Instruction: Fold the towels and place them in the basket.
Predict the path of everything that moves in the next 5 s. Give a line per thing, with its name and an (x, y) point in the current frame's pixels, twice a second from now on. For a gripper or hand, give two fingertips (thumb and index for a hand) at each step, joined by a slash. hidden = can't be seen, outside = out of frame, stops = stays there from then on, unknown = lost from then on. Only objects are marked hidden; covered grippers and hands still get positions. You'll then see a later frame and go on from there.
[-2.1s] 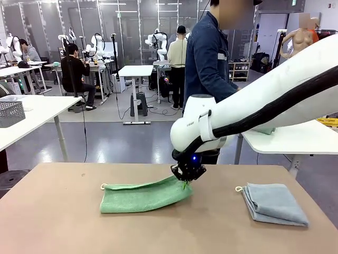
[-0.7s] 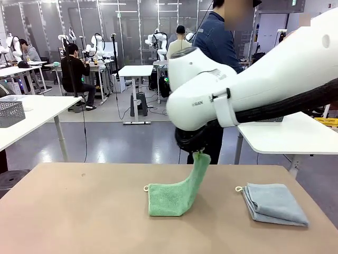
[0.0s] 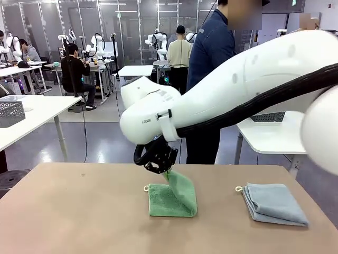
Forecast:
hand on the left: outside outside outside outside (212, 139)/(207, 142) outside outside outside outside (150, 142)/(149, 147) (149, 142)/(148, 147)
hand on the right: outside outside outside outside outside outside outside outside outside (201, 141)/(203, 147) (217, 141)/(218, 146)
robot's right gripper: (170, 175)/(169, 175) (163, 184)/(162, 184) (166, 184)/(150, 193) (163, 181)/(145, 189) (164, 180)/(145, 189) (163, 180)/(145, 188) (163, 180)/(145, 188) (182, 180)/(161, 185) (211, 196)/(193, 191) (206, 199)/(193, 190) (198, 200)/(185, 191)

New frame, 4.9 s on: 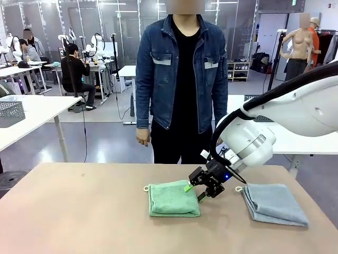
green towel: (173, 199) (172, 199) (170, 199) (168, 199) (172, 198) (186, 194) (211, 186) (240, 175) (261, 181) (271, 192) (274, 197)
hand on the left: (149, 142)/(147, 147) (150, 145)/(148, 150) (146, 149)/(144, 154) (132, 153)/(130, 158) (128, 155)/(127, 160) (140, 155)/(139, 160) (153, 156)/(152, 161) (155, 157)/(153, 161) (152, 156)/(150, 161) stops
hand on the right: (217, 141)/(218, 146) outside outside (196, 151)/(198, 155) (193, 152)/(194, 157) (201, 155)/(203, 159) (217, 155)/(220, 160) (222, 158)/(224, 162) (217, 161)/(221, 164) (216, 160)/(218, 164) (215, 160)/(217, 164)
robot's right gripper: (199, 200)/(186, 191) (193, 201)/(183, 194) (188, 201)/(183, 197) (183, 201)/(182, 200) (184, 201)/(183, 200) (190, 191)/(189, 190) (217, 173)/(216, 173) (242, 158)/(241, 158) (268, 165)/(266, 165) (281, 180)/(279, 180) (297, 183)/(280, 184)

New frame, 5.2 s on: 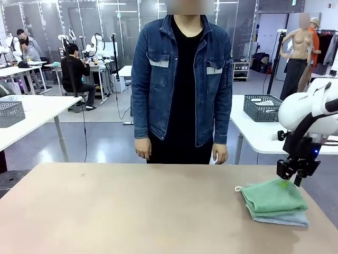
hand on the left: (151, 155)/(149, 160) (152, 155)/(150, 160) (153, 155)/(152, 160) (155, 156)/(153, 161) (158, 156)/(156, 161) (163, 156)/(162, 161) (171, 157)/(168, 162) (165, 153)/(163, 158) (163, 148)/(160, 153) (162, 144)/(160, 148) (164, 142)/(161, 147)
hand on the right: (214, 160)/(216, 164) (216, 159)/(217, 164) (217, 159)/(218, 164) (219, 159)/(220, 164) (221, 159)/(223, 164) (226, 160)/(228, 164) (233, 161)/(236, 165) (249, 160)/(251, 165) (278, 166)/(284, 175) (289, 181)/(301, 194) (285, 189)/(303, 201)
robot's right gripper: (295, 186)/(284, 187) (304, 177)/(282, 180) (303, 177)/(281, 180) (303, 177)/(281, 180) (312, 150)/(288, 154) outside/(317, 102) outside outside outside stops

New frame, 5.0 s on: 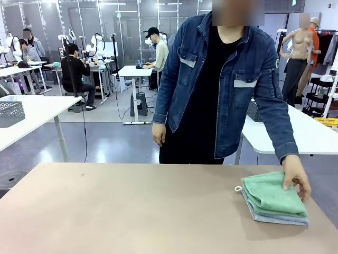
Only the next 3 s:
green towel: (274, 194) (269, 169) (264, 144) (265, 129) (266, 114) (266, 105) (266, 105)
blue-gray towel: (275, 203) (269, 177) (262, 150) hidden hidden hidden hidden
hand on the left: (164, 142)/(161, 147) (160, 147)/(157, 152) (156, 152)/(154, 157) (179, 149)/(176, 154) (202, 146)/(198, 150) (221, 145)/(217, 148) (233, 145)/(229, 148)
hand on the right: (285, 189)/(303, 201) (277, 160)/(289, 167) (269, 131)/(276, 133) (266, 119)/(272, 121) (262, 108)/(268, 109) (253, 99)/(258, 98) (238, 94)/(245, 91)

